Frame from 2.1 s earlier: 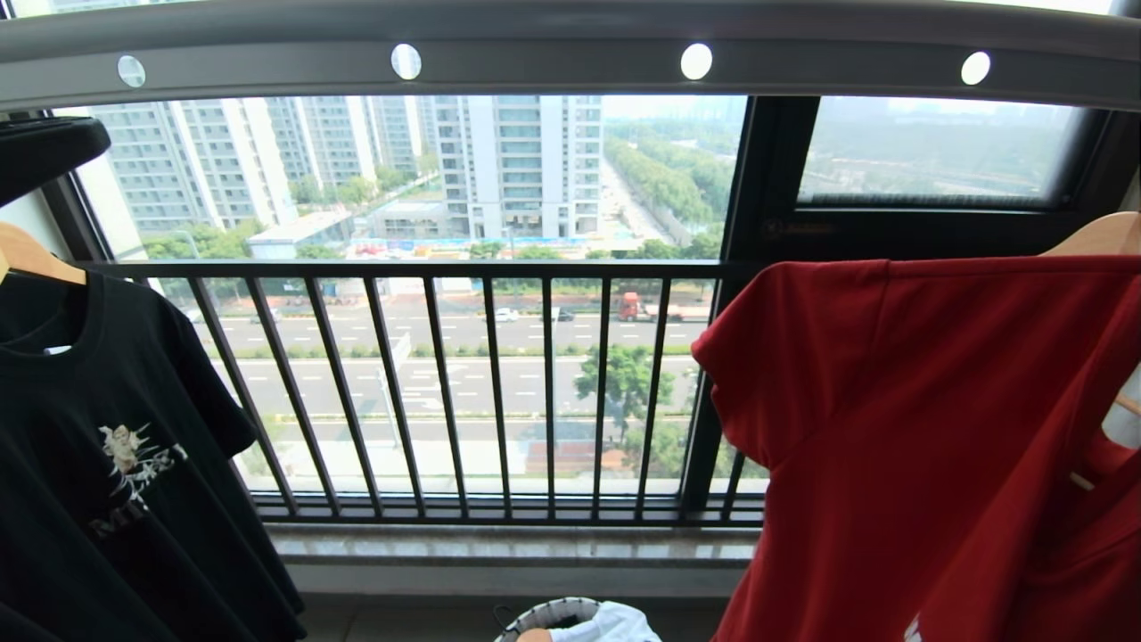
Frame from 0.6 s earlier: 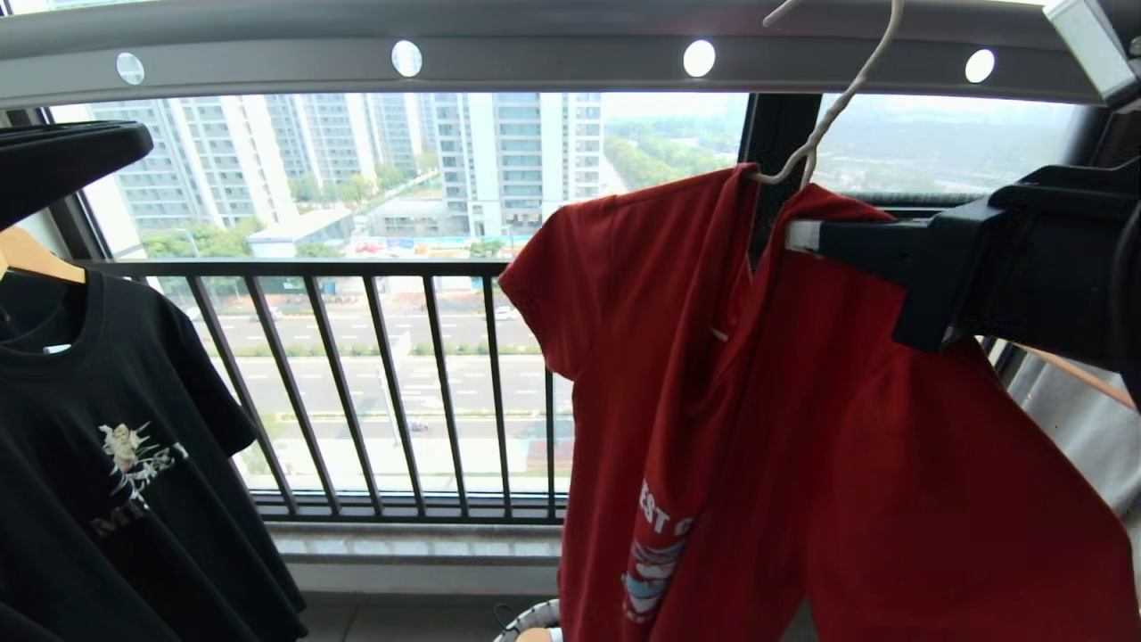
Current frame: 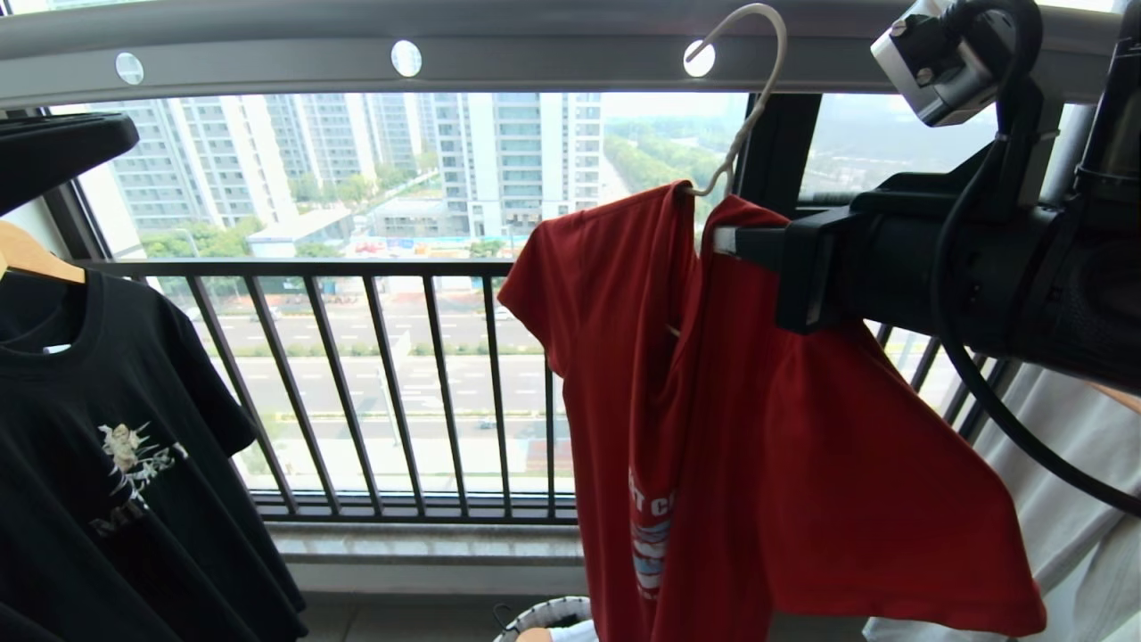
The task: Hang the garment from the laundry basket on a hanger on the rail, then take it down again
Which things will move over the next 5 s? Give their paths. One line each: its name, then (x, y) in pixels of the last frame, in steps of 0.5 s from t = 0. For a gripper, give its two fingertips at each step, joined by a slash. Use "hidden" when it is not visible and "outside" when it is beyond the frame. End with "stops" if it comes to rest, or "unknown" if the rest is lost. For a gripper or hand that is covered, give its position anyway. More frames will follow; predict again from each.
red t-shirt: (749, 417) (719, 399) (722, 397) (709, 402) (693, 412) (700, 417) (714, 422) (730, 428) (718, 421) (703, 414) (686, 417)
white wire hanger: (731, 228) (708, 220) (714, 223) (700, 233) (680, 245) (686, 251) (696, 255) (714, 262) (703, 260) (691, 258) (678, 257)
robot's left gripper: (139, 127)/(144, 129) (123, 119)/(127, 121) (107, 110)/(111, 112) (81, 98)/(85, 100) (65, 90)/(69, 92) stops
robot's right gripper: (725, 231)/(731, 230) (711, 217)/(717, 216) (723, 217)/(729, 216) (698, 220)/(704, 219) (679, 240)/(684, 239) (667, 253)/(714, 239) (694, 311)/(775, 280) (740, 365)/(834, 321) (813, 433)/(911, 385) (848, 479)/(939, 432) (876, 468)/(918, 447)

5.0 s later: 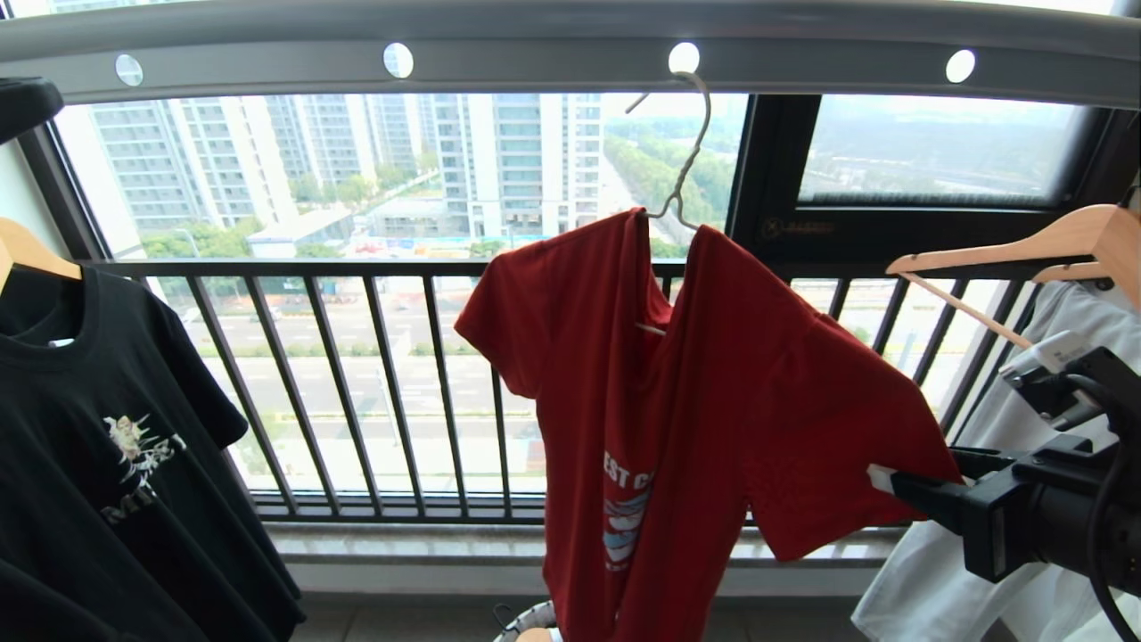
red t-shirt: (686, 417) (693, 422) (700, 427) (706, 432) (712, 440) (718, 446) (719, 447) (729, 449) (746, 454) (762, 460) (735, 457)
white wire hanger: (678, 257) (686, 259) (694, 262) (702, 264) (694, 262) (687, 260) (682, 260) (683, 261) (694, 265) (709, 269) (696, 267)
robot's right gripper: (876, 468)/(918, 447) (890, 480)/(892, 479) (896, 528)/(897, 527) (899, 546)/(901, 545) (902, 566)/(904, 565) (902, 582)/(903, 581) (899, 575)/(901, 574) (919, 574)/(920, 572) (998, 592)/(999, 590) (991, 608)/(1014, 567) (971, 599)/(1030, 545)

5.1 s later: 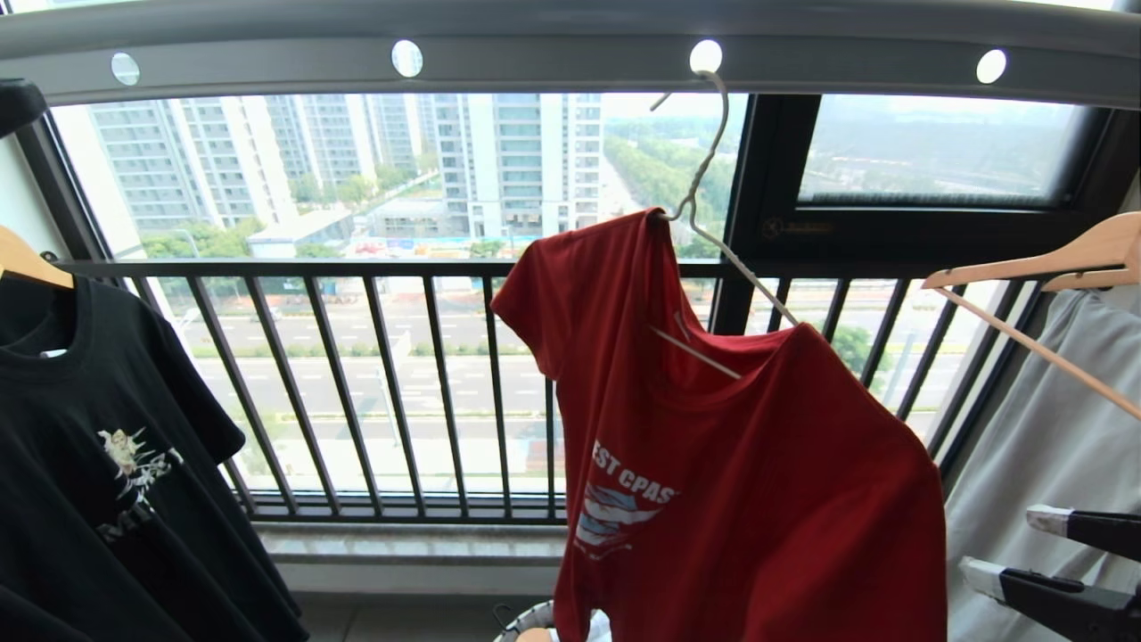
robot's left gripper: (49, 95)/(53, 96) (85, 139)/(89, 141) (138, 167)/(142, 169) (186, 191)/(190, 193) (224, 210)/(227, 212) (226, 211)/(230, 213) (252, 223)/(256, 224) (431, 306)/(434, 308) (557, 260)/(608, 278) (590, 267)/(657, 289) (610, 260)/(650, 272)
robot's right gripper: (964, 562)/(1028, 513) (984, 476)/(1018, 451) (975, 362)/(981, 358) (837, 309)/(884, 279) (737, 274)/(805, 238) (693, 286)/(748, 254) (706, 285)/(709, 283) stops

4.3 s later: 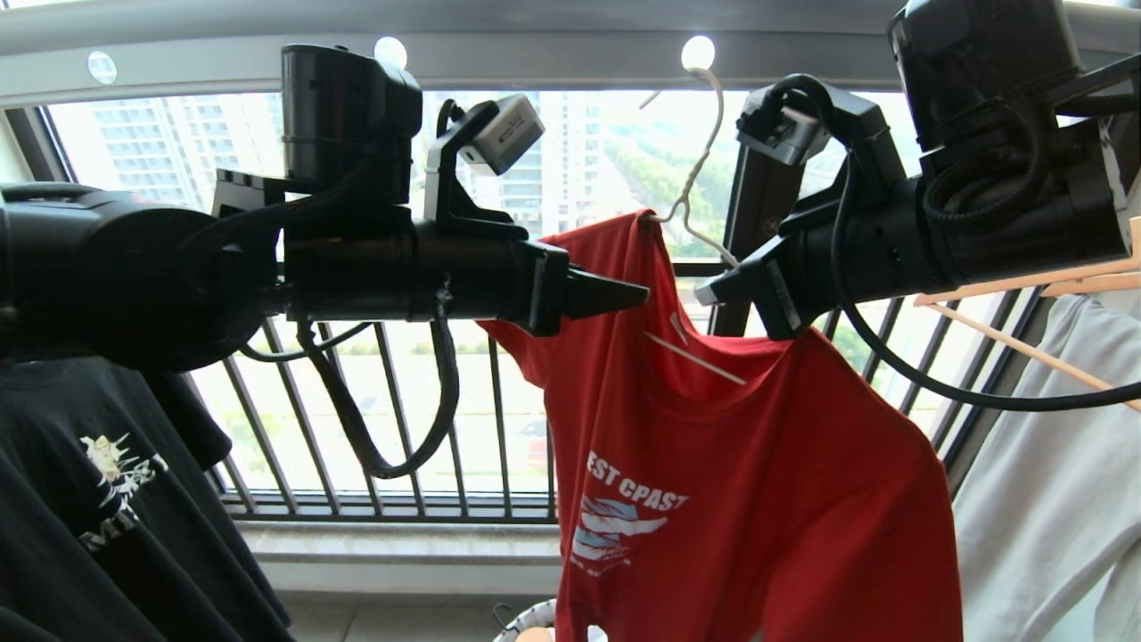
red t-shirt: (727, 455) (729, 454) (731, 453) (724, 446) (710, 442) (688, 447) stops
robot's left gripper: (585, 267)/(649, 289) (601, 266)/(656, 283) (633, 252)/(636, 253) (616, 224)/(619, 224) (582, 176)/(584, 176) (579, 212)/(582, 212) (573, 212)/(575, 212) (539, 222)/(541, 222) (519, 231)/(522, 231) (521, 225)/(527, 224) (517, 257)/(567, 259)

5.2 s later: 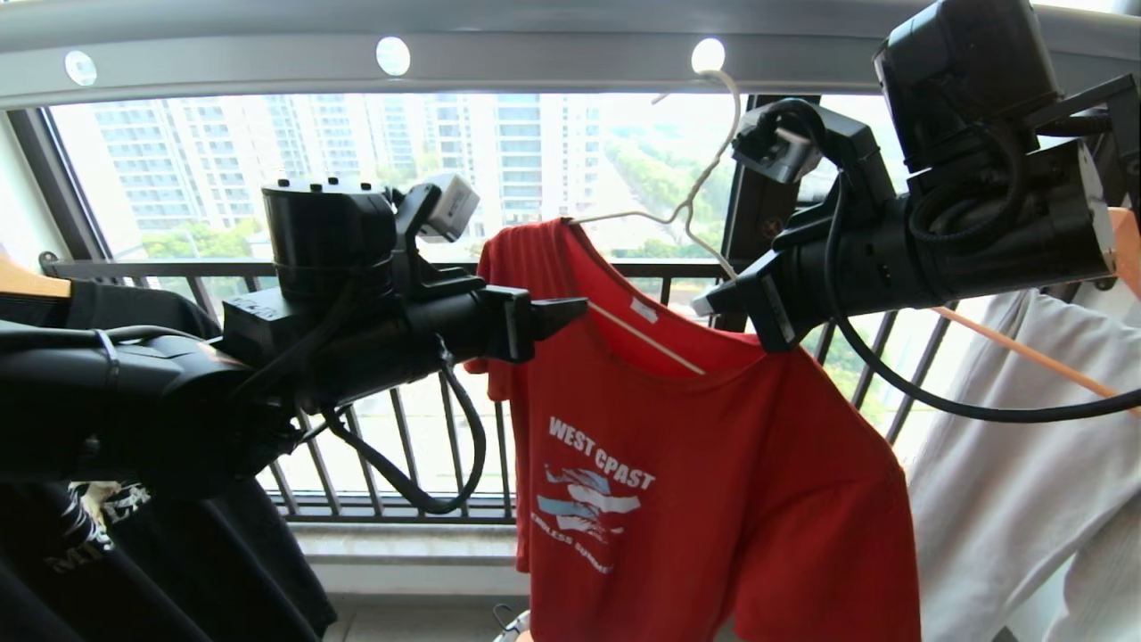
red t-shirt: (695, 453) (721, 457) (746, 461) (763, 462) (743, 455) (724, 447) (728, 452) (705, 456) (715, 457) (736, 457) (694, 441)
white wire hanger: (685, 271) (698, 273) (711, 275) (720, 275) (710, 269) (701, 263) (702, 268) (692, 272) (694, 271) (700, 270) (678, 262)
robot's left gripper: (525, 288)/(586, 295) (499, 337)/(534, 345) (423, 424)/(426, 425) (389, 493)/(392, 495) (281, 497)/(283, 500) (6, 501)/(9, 502) outside outside stops
robot's right gripper: (704, 309)/(707, 307) (704, 312)/(708, 309) (721, 327)/(766, 291) (914, 295)/(961, 246) outside outside outside outside stops

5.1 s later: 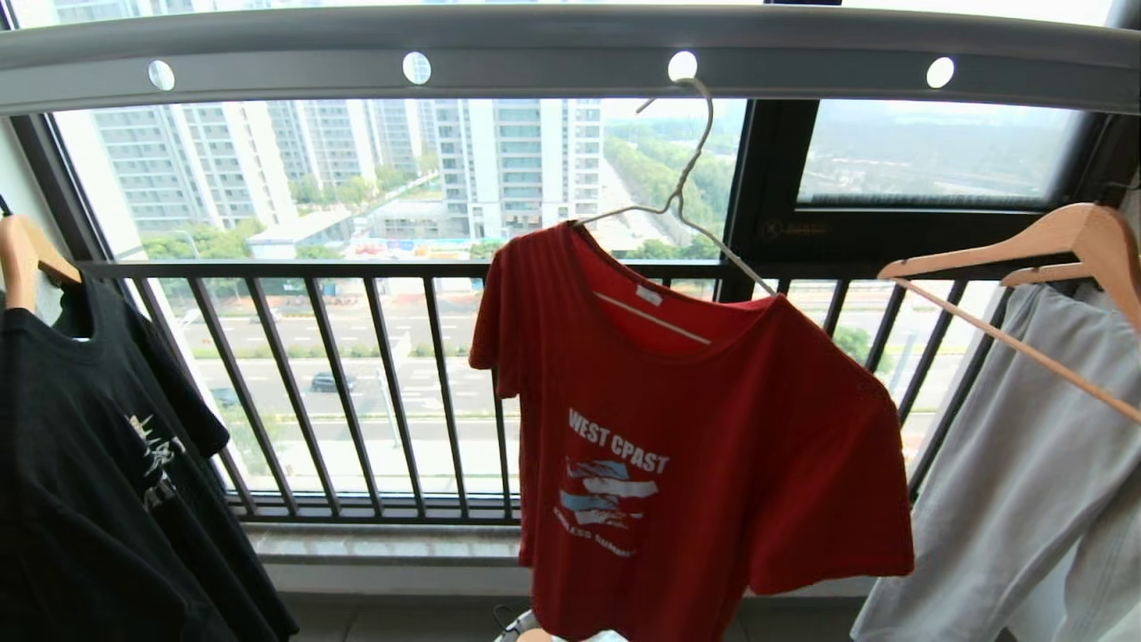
red t-shirt: (686, 439) (725, 452) (729, 458) (731, 463) (722, 461) (710, 457) (699, 453) (743, 458) (761, 464) (735, 463) (713, 460)
white wire hanger: (674, 260) (689, 265) (695, 270) (701, 274) (693, 272) (682, 268) (670, 264) (694, 271) (710, 275) (701, 273) (686, 273)
robot's right gripper: outside outside outside outside outside outside outside outside (909, 221)/(944, 209) (771, 248)/(848, 218) (670, 279)/(762, 240)

